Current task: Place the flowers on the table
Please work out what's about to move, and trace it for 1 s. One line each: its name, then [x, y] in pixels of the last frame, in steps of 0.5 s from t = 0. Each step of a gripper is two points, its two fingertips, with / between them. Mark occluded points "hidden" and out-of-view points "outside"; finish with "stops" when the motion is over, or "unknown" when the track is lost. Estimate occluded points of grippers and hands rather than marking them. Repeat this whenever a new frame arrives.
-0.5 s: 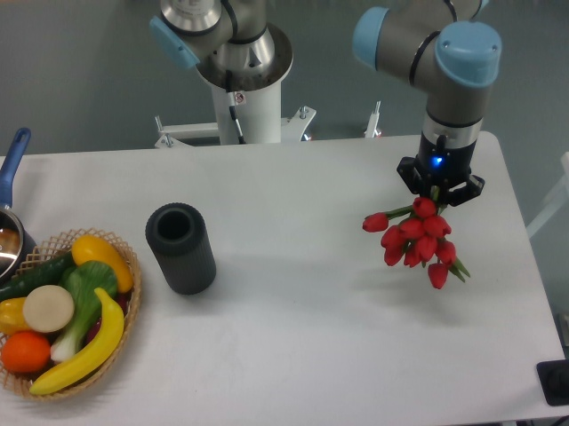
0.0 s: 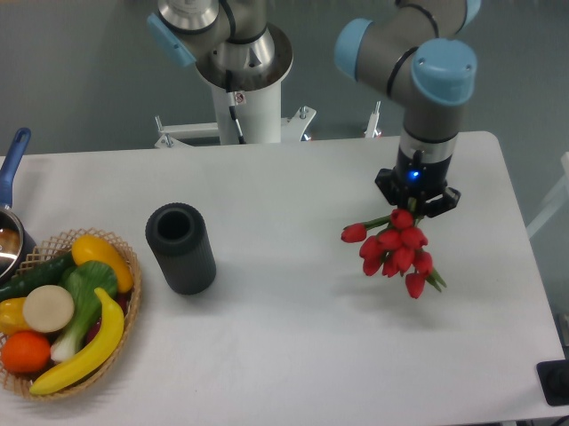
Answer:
red tulip bouquet: [397, 246] [360, 261] [347, 273]
gripper: [413, 222]/[407, 220] [378, 239]/[367, 235] [395, 253]/[348, 236]

